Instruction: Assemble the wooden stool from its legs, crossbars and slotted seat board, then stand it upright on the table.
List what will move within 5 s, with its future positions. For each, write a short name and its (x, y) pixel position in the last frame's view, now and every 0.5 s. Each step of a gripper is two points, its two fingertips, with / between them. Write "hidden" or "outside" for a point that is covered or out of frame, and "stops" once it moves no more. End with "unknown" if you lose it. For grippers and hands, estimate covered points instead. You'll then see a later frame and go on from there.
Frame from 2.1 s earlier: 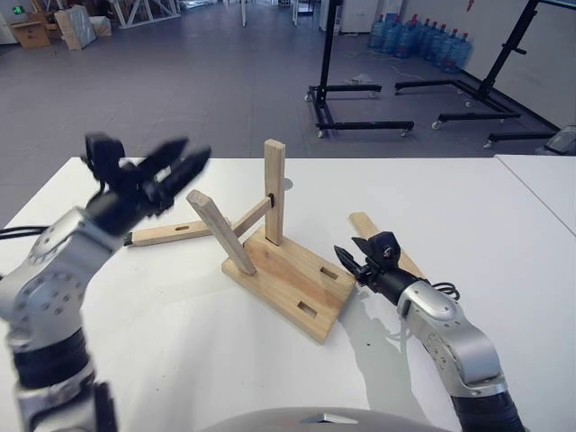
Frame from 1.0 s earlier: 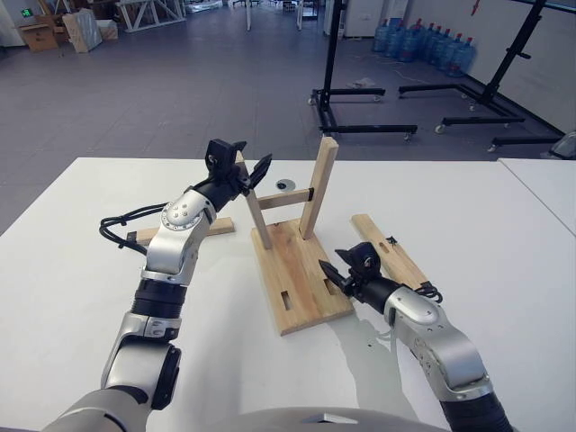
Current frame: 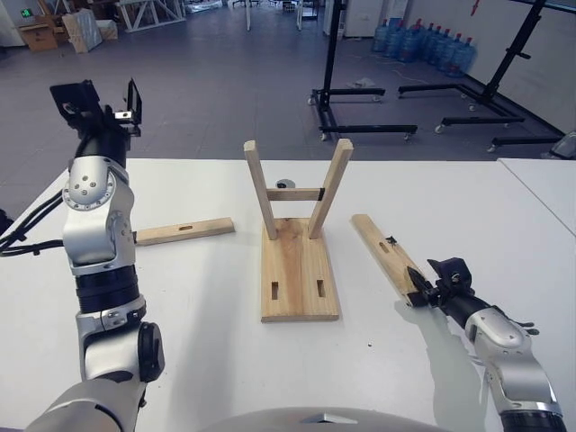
slotted wooden leg: (182, 230) (182, 230) (182, 230) (182, 230) (182, 230) (181, 231) (180, 231) (184, 229) (191, 243) (198, 257) (204, 271)
slotted wooden leg: (390, 259) (381, 262) stops
short wooden crossbar: (409, 264) (408, 263) (404, 263) (410, 159) (360, 115) (280, 117) (218, 61) (110, 71) (135, 119) (160, 168) (185, 216)
left gripper: (93, 82)/(131, 77) (102, 92)/(140, 87) (111, 96)/(147, 93) (181, 57)/(204, 51) (261, 56)/(274, 51) (262, 66)/(275, 64) (174, 25)/(193, 24) (81, 22)/(97, 24) (110, 74)/(124, 76) (139, 127)/(150, 128) (167, 180)/(176, 180)
right gripper: (407, 266)/(428, 259) (407, 273)/(426, 268) (404, 275)/(420, 270) (407, 182)/(427, 172) (359, 142)/(381, 130) (311, 165)/(331, 151) (316, 167)/(339, 152) (332, 164)/(358, 149) (336, 168)/(362, 155) (339, 172)/(365, 160) (343, 176)/(368, 166)

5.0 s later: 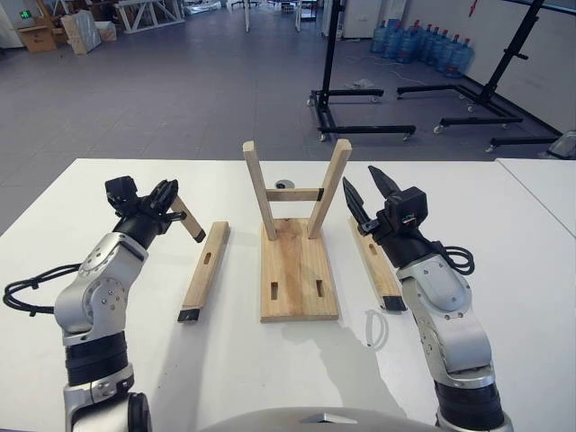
short wooden crossbar: (185, 216) (189, 229) (192, 236) (195, 233) (199, 234) (201, 236) (202, 235) (203, 235) (207, 237) (204, 236) (201, 235)
left gripper: (167, 180)/(176, 180) (170, 196)/(179, 196) (173, 205)/(181, 204) (176, 201)/(184, 200) (184, 203)/(192, 203) (190, 202)/(198, 202) (179, 163)/(194, 161) (200, 166)/(214, 166) (210, 173)/(224, 173) (199, 221)/(222, 226) (193, 261)/(220, 269)
right gripper: (343, 176)/(368, 166) (340, 178)/(365, 166) (338, 178)/(363, 167) (337, 178)/(362, 167) (337, 178)/(362, 167) (336, 178)/(361, 167) (333, 178)/(358, 166) (333, 179)/(357, 167) (333, 177)/(358, 166) (344, 190)/(369, 183) (349, 197)/(375, 191)

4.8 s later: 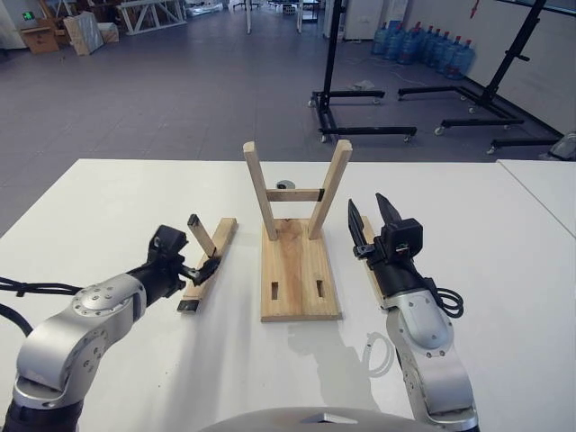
slotted wooden leg: (208, 264) (208, 264) (209, 260) (293, 181) (362, 125) (364, 154) (368, 187) (383, 224) (378, 236) (379, 237) (386, 237)
short wooden crossbar: (202, 235) (201, 235) (204, 233) (267, 161) (324, 109) (342, 136) (341, 172) (346, 218) (333, 246) (333, 255) (338, 256)
left gripper: (193, 249)/(220, 257) (194, 278)/(220, 285) (193, 272)/(210, 280) (253, 203)/(272, 221) (304, 152)/(324, 179) (308, 170)/(326, 197) (274, 173)/(293, 198) (224, 161)/(246, 184) (209, 157)/(235, 175) (209, 157)/(236, 171) (210, 156)/(238, 169)
right gripper: (350, 198)/(376, 193) (347, 195)/(373, 189) (347, 195)/(373, 189) (373, 132)/(397, 133) (394, 84)/(415, 90) (394, 102)/(410, 107) (401, 144)/(413, 149) (404, 192)/(416, 195) (382, 207)/(402, 209) (382, 196)/(403, 195) (455, 74)/(475, 73)

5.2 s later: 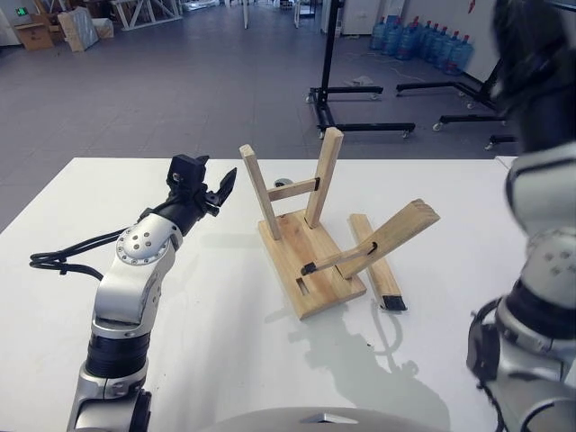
wooden stool seat with two legs: (304, 233) (310, 227) (325, 221) (323, 221) (323, 221) (323, 221) (323, 221) (323, 221) (323, 221) (320, 222) (317, 224)
slotted wooden leg: (389, 239) (387, 248) (383, 240) (381, 239) (381, 239) (383, 239) (382, 239) (382, 239) (382, 239) (370, 244) (356, 249)
slotted wooden leg: (378, 263) (374, 263) (378, 263) (378, 261) (386, 249) (392, 128) (333, 96) (284, 129) (230, 116) (203, 132) (207, 160)
short wooden crossbar: (339, 258) (332, 260) (330, 246) (329, 246) (329, 246) (329, 246) (329, 246) (329, 246) (329, 246) (318, 246) (305, 246)
left gripper: (209, 156)/(237, 167) (218, 157)/(245, 170) (227, 161)/(254, 175) (223, 166)/(250, 179) (226, 165)/(252, 178) (234, 104)/(253, 106) (243, 60)/(257, 57) (238, 54)/(254, 51) (192, 50)/(206, 47) (178, 80)/(191, 78) (192, 114)/(204, 113)
right gripper: (500, 0)/(519, 0) (417, 126)/(438, 127) (479, 98)/(499, 106) (370, 279)/(396, 278) (382, 271)/(405, 268) (393, 180)/(428, 166) (352, 161)/(386, 138) (316, 191)/(344, 165) (323, 174)/(354, 149) (347, 174)/(378, 157) (364, 186)/(388, 170)

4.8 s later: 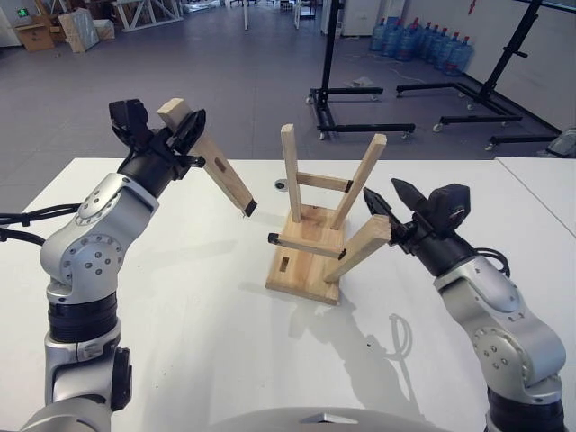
slotted wooden leg: (358, 248) (353, 250) (347, 251) (332, 252) (328, 253) (326, 251) (326, 249) (325, 242) (324, 233) (320, 243) (321, 246)
slotted wooden leg: (208, 158) (206, 164) (213, 173) (220, 201) (233, 215) (240, 213) (242, 215) (248, 207) (255, 197) (250, 210) (248, 214)
short wooden crossbar: (307, 246) (302, 246) (298, 245) (287, 243) (284, 243) (282, 240) (282, 238) (285, 230) (287, 221) (282, 233) (283, 237)
left gripper: (192, 112)/(204, 110) (192, 119)/(204, 117) (198, 128)/(210, 127) (200, 157)/(212, 155) (216, 171)/(228, 171) (231, 174)/(242, 173) (235, 177)/(246, 177) (239, 177)/(257, 177) (241, 174)/(271, 174) (237, 158)/(277, 161) (231, 76)/(281, 76)
right gripper: (364, 187)/(392, 178) (365, 184)/(382, 158) (346, 252)/(363, 221) (327, 250)/(348, 229) (323, 249)/(344, 229) (320, 246)/(341, 226) (320, 243)/(340, 226) (320, 233)/(341, 218) (320, 220)/(343, 207) (314, 248)/(335, 227) (333, 139)/(356, 119)

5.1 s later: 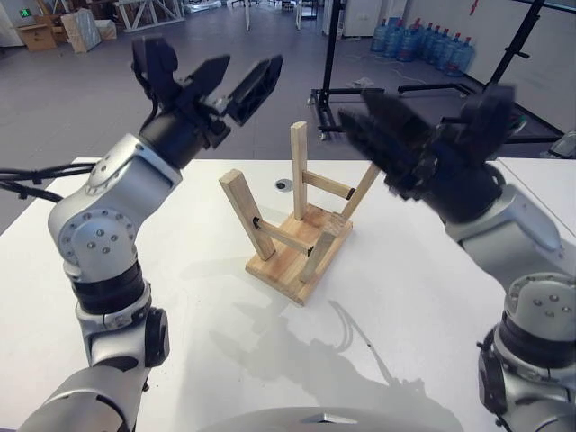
wooden stool seat with two legs: (310, 222) (306, 219) (302, 218) (297, 221) (298, 226) (304, 229) (317, 240) (327, 249) stops
slotted wooden leg: (322, 247) (308, 240) (294, 237) (260, 243) (238, 248) (238, 243) (245, 241) stops
slotted wooden leg: (248, 214) (242, 205) (238, 199) (226, 197) (221, 197) (234, 192) (257, 191) (269, 193) stops
short wooden crossbar: (284, 237) (275, 228) (265, 222) (244, 219) (231, 219) (239, 214) (256, 215) (264, 220) stops
left gripper: (229, 56)/(282, 55) (256, 142)/(301, 147) (277, 136)/(324, 152) (134, 96)/(185, 100) (122, 190)/(170, 199) (180, 222)/(212, 244) (223, 234)/(244, 266) (237, 246)/(256, 280) (249, 257)/(265, 283) (253, 264)/(264, 281) (253, 266)/(260, 278)
right gripper: (338, 110)/(362, 91) (305, 197)/(329, 180) (296, 255)/(313, 237) (276, 258)/(292, 236) (330, 264)/(343, 248) (333, 264)/(348, 250) (328, 272)/(340, 255) (340, 288)/(350, 272) (343, 293)/(355, 280) stops

